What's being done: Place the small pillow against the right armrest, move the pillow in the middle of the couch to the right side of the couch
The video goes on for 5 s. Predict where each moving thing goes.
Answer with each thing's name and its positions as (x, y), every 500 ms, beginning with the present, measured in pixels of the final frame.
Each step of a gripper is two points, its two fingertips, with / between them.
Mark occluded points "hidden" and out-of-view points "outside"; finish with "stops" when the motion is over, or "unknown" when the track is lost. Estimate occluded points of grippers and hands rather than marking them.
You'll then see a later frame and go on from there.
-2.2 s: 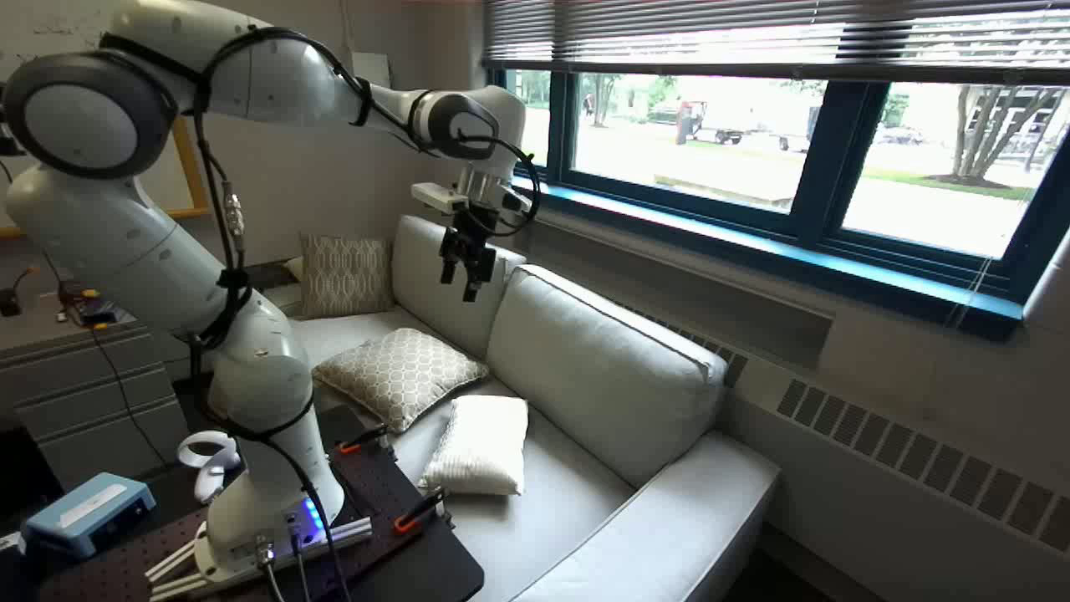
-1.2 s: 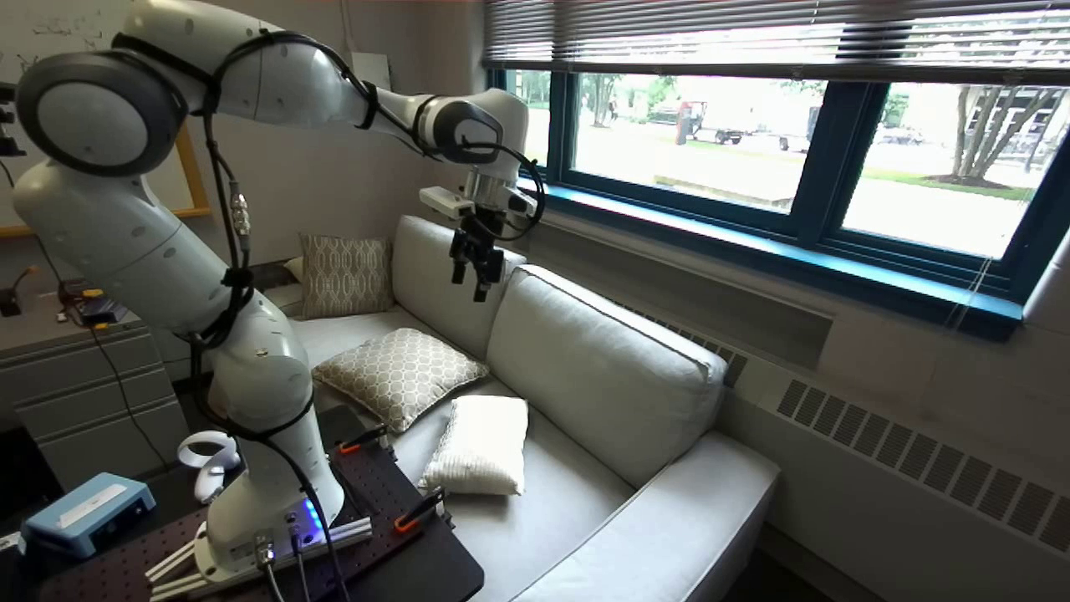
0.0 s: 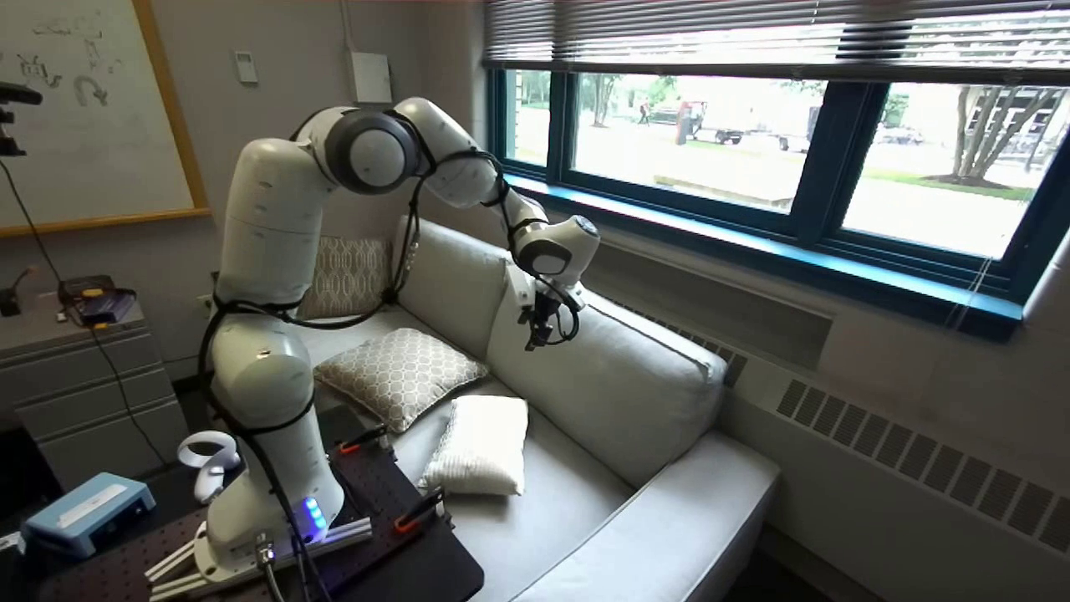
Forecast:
gripper: (529, 349)/(522, 325) (525, 360)/(518, 337) (529, 364)/(520, 342) (536, 404)/(526, 382) (531, 444)/(522, 421) (521, 447)/(513, 424) (536, 442)/(526, 417) (521, 449)/(510, 422) (488, 455)/(479, 427) (496, 457)/(491, 432) (501, 458)/(500, 442)

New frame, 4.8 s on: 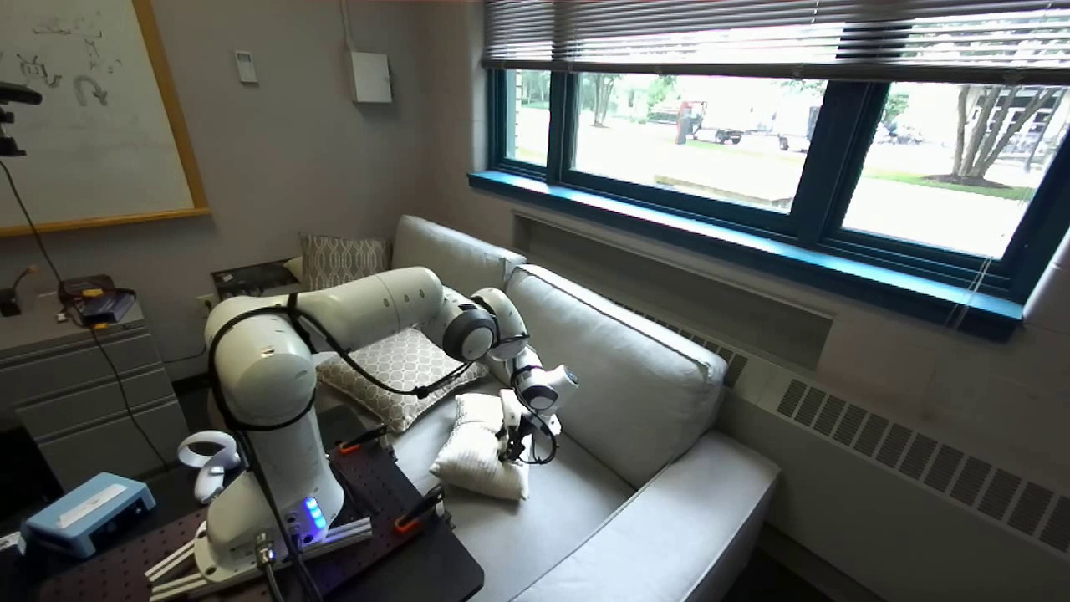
small white pillow: (483, 448) (487, 442) (498, 434) (520, 428) (537, 422) (550, 414) (575, 425) (607, 450) (630, 473) (594, 483) (568, 486)
gripper: (501, 459)/(498, 438) (502, 450)/(503, 443) (509, 433)/(509, 432) (549, 430)/(550, 429) (574, 424)/(575, 423) (580, 393)/(581, 392) (613, 412)/(614, 411) (654, 442)/(655, 441) (681, 456)/(682, 455) (624, 470)/(625, 469) (559, 473)/(561, 473)

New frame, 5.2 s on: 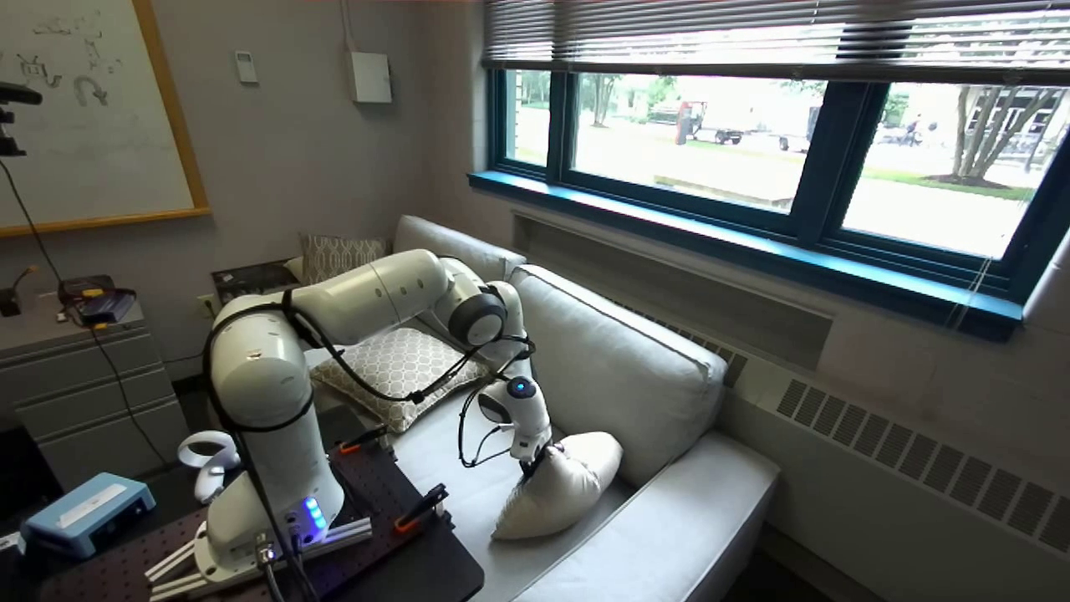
small white pillow: (558, 487) (549, 482) (553, 488) (558, 495) (565, 501) (574, 505) stops
gripper: (547, 474)/(549, 473) (521, 478)/(522, 477) (509, 491)/(511, 491) (526, 510)/(528, 511) (516, 508)/(530, 511) (508, 502)/(541, 508) (520, 504)/(555, 507) (534, 476)/(568, 471) (516, 419)/(545, 404) (494, 381)/(513, 362) (492, 382)/(509, 362)

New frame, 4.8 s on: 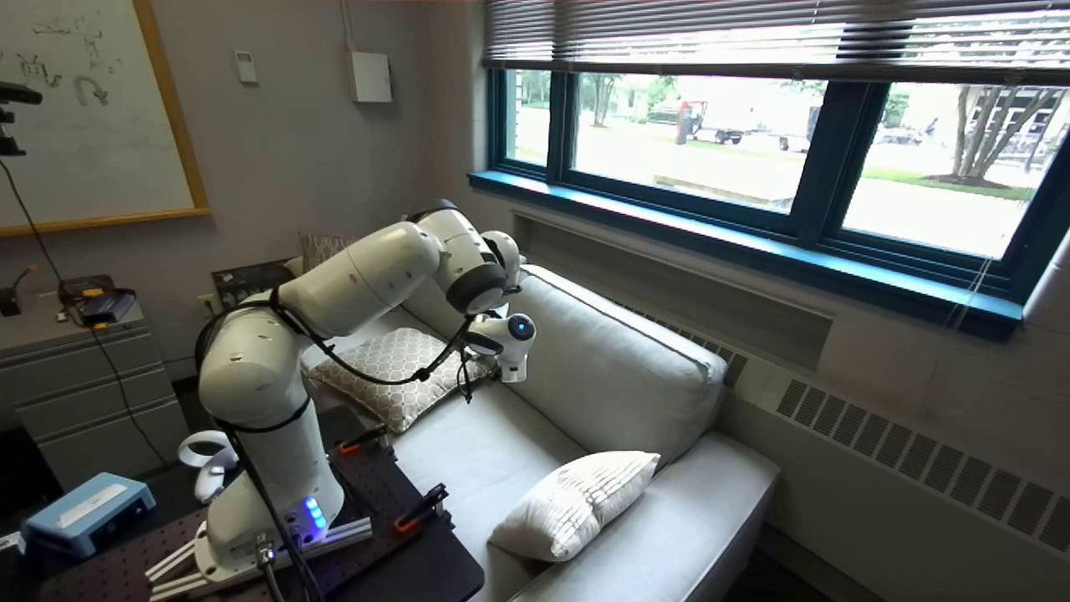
gripper: (491, 382)/(508, 362) (492, 384)/(509, 364) (486, 393)/(503, 373) (477, 371)/(496, 354) (464, 342)/(486, 333) (461, 340)/(484, 332) (460, 324)/(483, 320) (474, 330)/(497, 334) (469, 339)/(492, 341) (473, 357)/(496, 357) (479, 361)/(502, 362)

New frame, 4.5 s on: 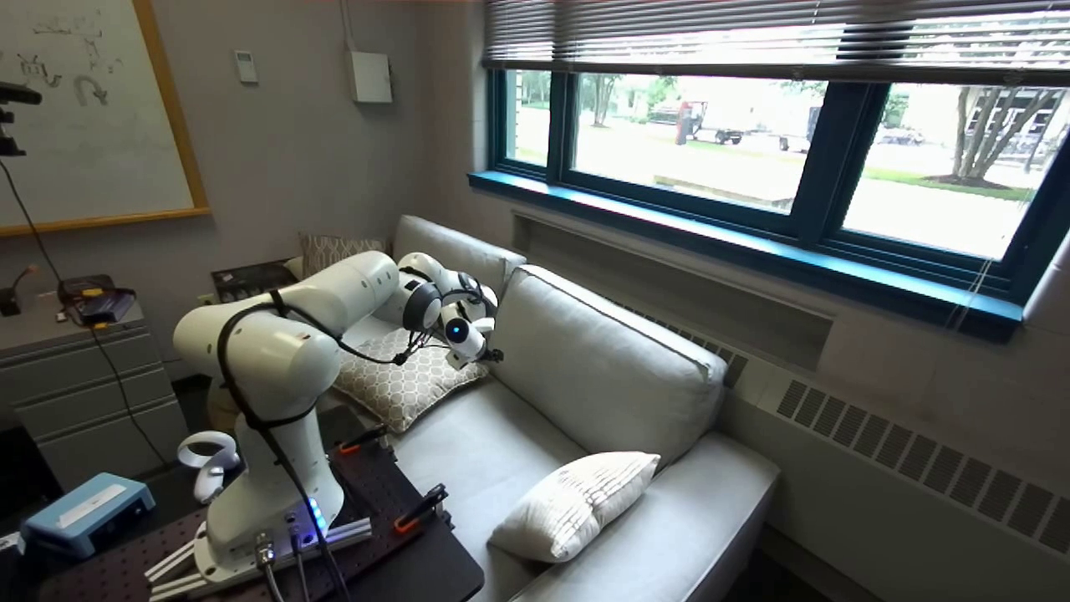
gripper: (473, 357)/(496, 357) (478, 360)/(501, 361) (465, 375)/(488, 378) (431, 380)/(454, 385) (425, 378)/(445, 391) (434, 380)/(450, 397) (423, 370)/(439, 387) (419, 392)/(437, 408) (415, 397)/(434, 412) (422, 394)/(441, 410) (436, 396)/(454, 412)

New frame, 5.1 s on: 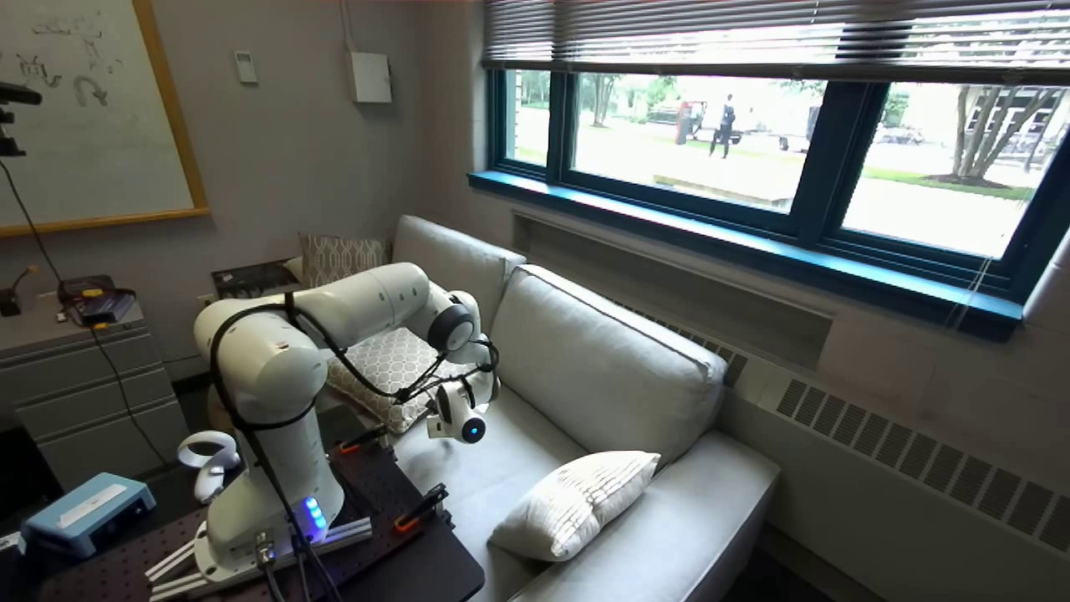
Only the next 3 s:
gripper: (431, 405)/(450, 420) (375, 410)/(398, 418) (359, 407)/(383, 412) (372, 397)/(395, 401) (381, 394)/(392, 395) (386, 395)/(388, 395) (401, 381)/(403, 381)

